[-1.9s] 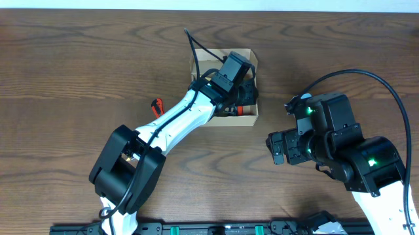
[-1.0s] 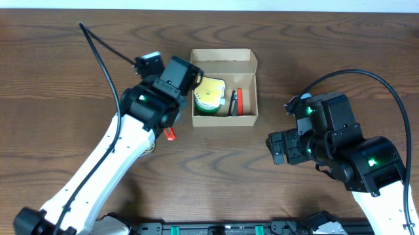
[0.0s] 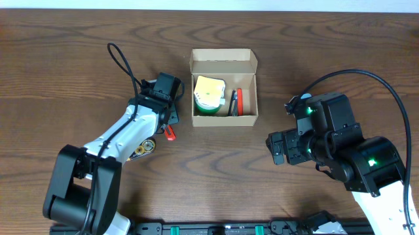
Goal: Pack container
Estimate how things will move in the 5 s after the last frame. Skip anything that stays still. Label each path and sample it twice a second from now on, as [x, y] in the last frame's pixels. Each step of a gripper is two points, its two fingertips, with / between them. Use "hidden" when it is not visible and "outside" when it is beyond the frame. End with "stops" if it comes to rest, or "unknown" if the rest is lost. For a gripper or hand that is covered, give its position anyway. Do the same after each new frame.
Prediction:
red utility knife: [164, 119] [164, 119] [164, 121] [164, 121] [164, 100] hidden hidden [225, 106] hidden [228, 112] [228, 112]
robot's left gripper: [149, 117]/[168, 114] [150, 121]/[167, 117] [157, 121]/[164, 119] [158, 121]/[163, 120] [158, 100]/[163, 100] [204, 102]/[207, 107] [227, 110]/[227, 115] [228, 106]/[228, 110] [230, 94]/[231, 112] [200, 91]/[211, 109] [148, 122]/[166, 135]

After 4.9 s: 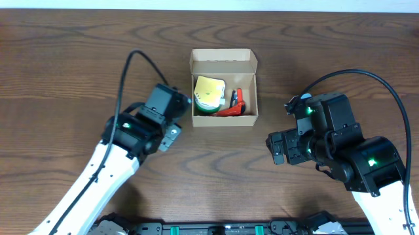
correction tape dispenser: hidden [142, 149] hidden hidden hidden [145, 151] [146, 151] hidden hidden [232, 95] [230, 99]
robot's left gripper: [153, 117]/[169, 130] [140, 132]/[163, 146] [136, 139]/[162, 156] [132, 141]/[158, 154] [132, 142]/[159, 153] [144, 145]/[160, 152] [147, 145]/[158, 150] [159, 74]/[172, 78] [239, 69]/[250, 74] [238, 83]/[249, 85] [233, 84]/[249, 85]

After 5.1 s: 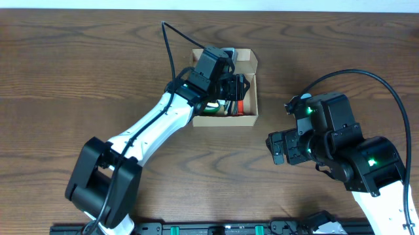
cardboard box with hinged lid: [224, 88] [224, 88] [224, 88] [224, 88] [224, 88] [224, 86] [224, 76] [224, 77] [225, 89] [224, 99] [224, 99]
robot's left gripper: [233, 83]/[249, 85] [222, 64]/[235, 69] [178, 58]/[178, 59] [173, 58]/[173, 58] [183, 63]/[184, 63] [189, 63]/[189, 63] [194, 53]/[194, 53] [191, 34]/[191, 34] [189, 44]/[189, 44] [175, 73]/[175, 73] [181, 80]/[181, 80]
robot's right gripper: [268, 142]/[303, 134] [268, 142]/[303, 134] [266, 114]/[289, 110] [272, 73]/[272, 73] [262, 74]/[262, 74] [253, 67]/[253, 67] [247, 61]/[247, 61] [250, 56]/[250, 56] [252, 51]/[252, 51] [253, 80]/[253, 80] [251, 89]/[251, 89]

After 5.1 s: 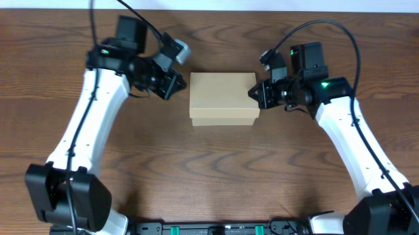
robot's left gripper: [185, 84]/[185, 85] [193, 104]/[193, 104] [191, 106]/[191, 107] [199, 111]/[200, 111] [199, 111]/[200, 111] [198, 106]/[198, 106] [184, 123]/[184, 123] [171, 146]/[186, 157] [165, 144]/[191, 161] [156, 134]/[185, 149] [132, 147]/[162, 151]
robot's right gripper: [250, 93]/[250, 93] [250, 109]/[250, 109] [250, 110]/[250, 110] [250, 110]/[250, 110] [250, 111]/[250, 111] [255, 105]/[255, 105] [273, 115]/[273, 115] [262, 142]/[286, 138] [258, 141]/[287, 144] stops

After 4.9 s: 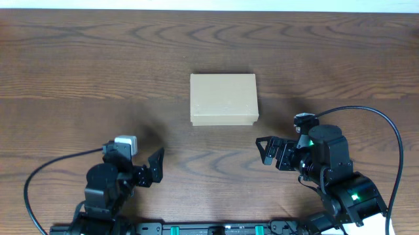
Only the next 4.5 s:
robot's right gripper: [258, 141]/[287, 144] [258, 141]/[287, 144] [258, 141]/[287, 144] [258, 141]/[287, 144] [254, 142]/[284, 136] [255, 160]/[283, 149] stops

